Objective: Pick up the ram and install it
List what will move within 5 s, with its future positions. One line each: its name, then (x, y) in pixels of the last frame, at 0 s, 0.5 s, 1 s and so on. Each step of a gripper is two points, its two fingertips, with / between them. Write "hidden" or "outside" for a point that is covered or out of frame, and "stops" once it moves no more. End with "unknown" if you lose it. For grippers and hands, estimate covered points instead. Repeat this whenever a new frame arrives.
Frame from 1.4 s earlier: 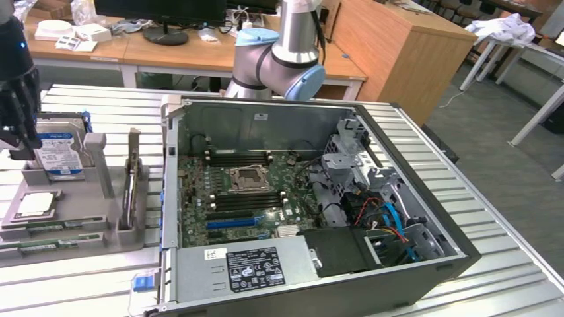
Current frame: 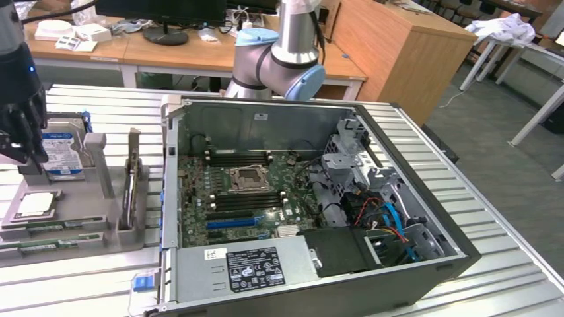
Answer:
black robot gripper: (29, 174)/(33, 169) (31, 178)/(35, 173) (33, 183)/(36, 177) (35, 187)/(38, 181) (37, 191)/(40, 185) (39, 195)/(42, 189) (40, 198)/(44, 193) (42, 202)/(45, 196) (43, 204)/(47, 199) (43, 206)/(46, 201) (42, 209)/(45, 204)

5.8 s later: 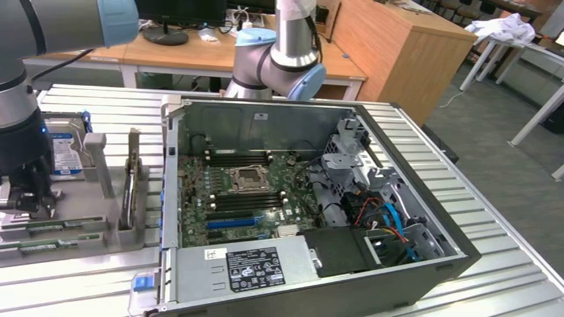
black robot gripper: (40, 217)/(43, 212) (38, 221)/(42, 215) (37, 224)/(40, 219) (35, 227)/(39, 222) (36, 230)/(40, 225) (37, 232)/(41, 227) (38, 235)/(41, 230) (38, 237)/(41, 232) (38, 238)/(41, 233) (39, 240)/(43, 235) (42, 244)/(45, 238)

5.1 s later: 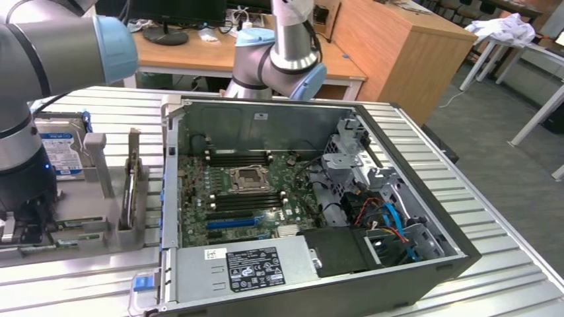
black robot gripper: (42, 245)/(46, 239) (42, 246)/(46, 239) (48, 245)/(52, 239) (54, 245)/(57, 239) stops

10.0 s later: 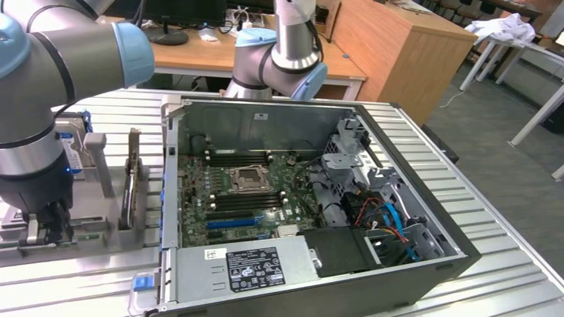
green RAM stick: (48, 243) (47, 243) (47, 242) (46, 242) (46, 241) (45, 241) (44, 238) (42, 235) (41, 230) (39, 223) (36, 216)
black robot gripper: (58, 241)/(59, 239) (58, 241)/(59, 238) (58, 240)/(59, 238) (57, 240)/(58, 237) (57, 239)/(58, 237) (57, 238)/(58, 236) (55, 235)/(56, 233) (54, 232)/(55, 229) (52, 226)/(52, 224) (49, 220)/(50, 217) (46, 213)/(47, 210)

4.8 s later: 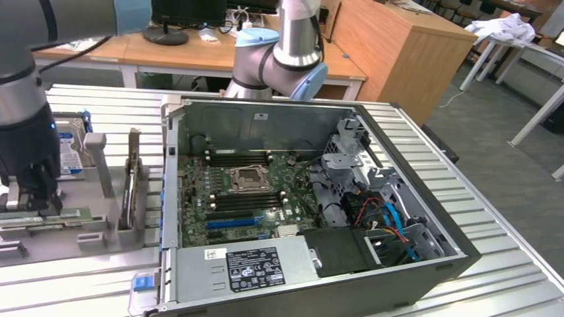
green RAM stick: (37, 219) (35, 211) (32, 203) (30, 195) (27, 187) (25, 179) (22, 172) (19, 164) (18, 157) (16, 152) (15, 149)
black robot gripper: (48, 216)/(48, 213) (44, 208)/(45, 205) (41, 200)/(42, 198) (37, 192)/(38, 190) (34, 185)/(35, 182) (30, 177)/(31, 174) (27, 168)/(28, 166) (23, 160)/(24, 158) (20, 153)/(21, 151) (17, 148)/(18, 146) (15, 144)/(16, 142)

